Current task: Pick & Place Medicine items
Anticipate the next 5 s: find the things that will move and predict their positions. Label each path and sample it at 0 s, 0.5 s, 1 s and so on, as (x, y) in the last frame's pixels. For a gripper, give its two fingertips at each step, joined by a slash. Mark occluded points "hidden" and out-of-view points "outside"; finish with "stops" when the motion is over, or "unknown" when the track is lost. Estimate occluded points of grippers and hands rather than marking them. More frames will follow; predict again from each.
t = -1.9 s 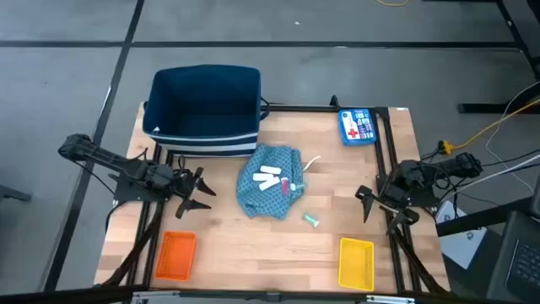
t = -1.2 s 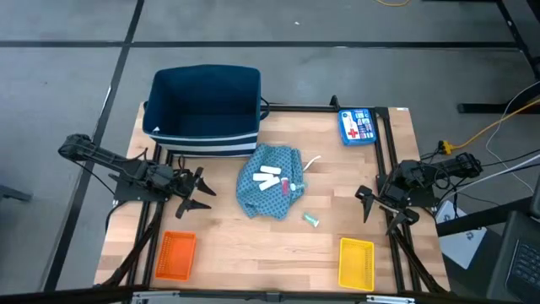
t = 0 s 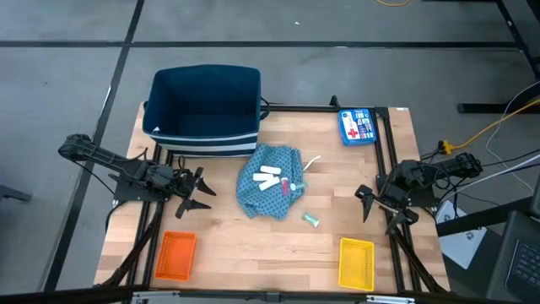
robot's left gripper: (216, 194)/(212, 205) (216, 194)/(212, 205) (216, 194)/(212, 205) (218, 190)/(214, 202) (219, 179)/(217, 192) (217, 163)/(217, 176) (200, 134)/(202, 141) (196, 130)/(198, 133) (211, 148)/(208, 154) (236, 155)/(239, 164) (262, 172)/(268, 183)
robot's right gripper: (385, 234)/(364, 222) (353, 208)/(344, 188) (347, 161)/(347, 149) (354, 144)/(352, 142) (358, 140)/(354, 141) (358, 140)/(354, 140) (355, 145)/(350, 144) (361, 133)/(364, 134) (361, 132)/(363, 135) (359, 136)/(355, 138) (359, 137)/(355, 138)

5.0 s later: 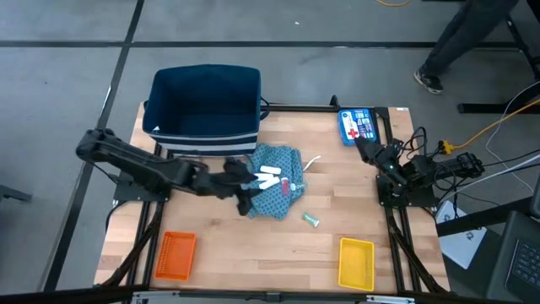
white gauze roll: (269, 183) hidden hidden hidden hidden (257, 201) (237, 228) hidden hidden hidden hidden
robot's left gripper: (262, 172)/(268, 183) (274, 177)/(280, 187) (265, 170)/(271, 179) (264, 176)/(270, 185) (266, 181)/(269, 184) (262, 185)/(264, 187) (227, 233)/(229, 235) (198, 264)/(200, 267) (170, 271)/(172, 273) (171, 253)/(180, 257) (196, 231)/(206, 236)
robot's right gripper: (359, 137)/(355, 138) (356, 143)/(351, 143) (355, 145)/(350, 144) (354, 144)/(350, 143) stops

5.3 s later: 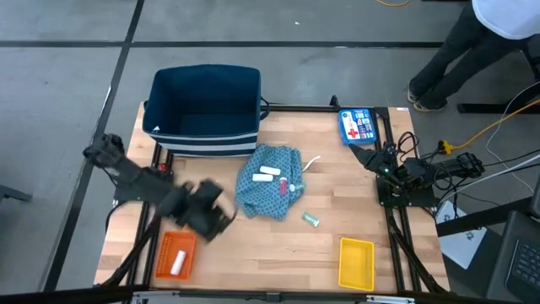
white gauze roll: (262, 177) (262, 177) (262, 177) hidden hidden hidden hidden hidden (188, 252) (185, 261) (185, 263)
robot's left gripper: (219, 190)/(228, 198) (258, 162)/(262, 171) (261, 167)/(263, 179) (258, 168)/(261, 179) (264, 174)/(265, 177) (245, 187)/(246, 190) (232, 213)/(235, 214) (203, 241)/(206, 242) (181, 262)/(184, 263) (176, 266)/(179, 268) (173, 264)/(184, 269)

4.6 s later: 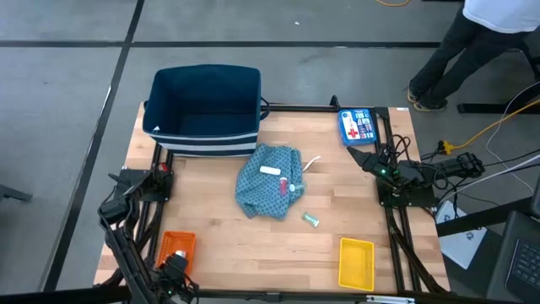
robot's left gripper: (175, 266)/(180, 268) (172, 264)/(184, 270) (207, 231)/(218, 238) (250, 165)/(254, 177) (280, 148)/(280, 160) (279, 161)/(277, 171) (271, 158)/(270, 168) (267, 161)/(267, 171) (268, 169)/(268, 171) (282, 166)/(283, 168) (271, 167)/(274, 169)

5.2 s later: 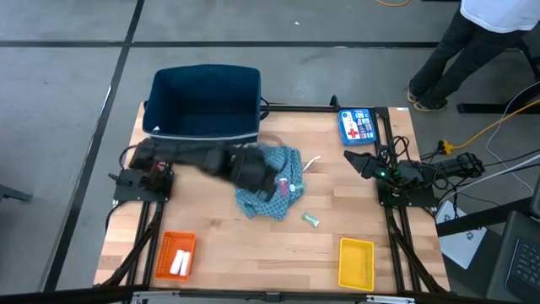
white gauze roll: hidden (222, 221) (192, 253) hidden hidden hidden hidden hidden hidden (171, 255) (171, 255)
robot's left gripper: (253, 179)/(255, 181) (218, 231)/(222, 232) (188, 255)/(192, 257) (176, 265)/(180, 267) (172, 261)/(175, 263) (171, 264)/(174, 266) (165, 262)/(171, 266) (160, 260)/(170, 266) (204, 232)/(212, 238) (252, 178)/(258, 185) (286, 167)/(291, 173)

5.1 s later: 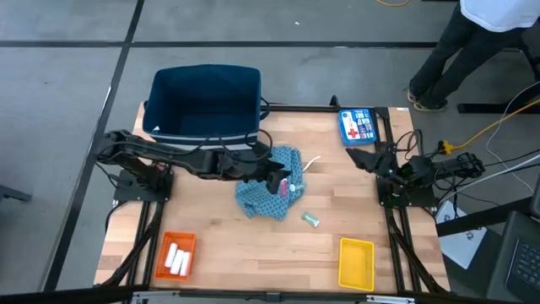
small teal bottle with white cap: (311, 220) (311, 220) (311, 220) (311, 220) hidden hidden hidden hidden (328, 228) (347, 244) hidden
robot's left gripper: (286, 167)/(291, 173) (284, 159)/(291, 163) (285, 160)/(292, 164) (282, 163)/(289, 168) (237, 159)/(244, 167) (226, 170)/(233, 179) (230, 178)/(238, 186) (231, 174)/(238, 181) (231, 174)/(239, 181) (231, 173)/(238, 180) (231, 169)/(239, 176)
robot's right gripper: (354, 150)/(347, 150) (343, 163)/(346, 151) (328, 196)/(328, 182) (312, 212)/(317, 202) (315, 224)/(324, 216) (311, 227)/(320, 219) (313, 225)/(318, 221) (310, 222)/(314, 219) (335, 233)/(339, 230) (363, 253)/(366, 248) (364, 249)/(366, 243)

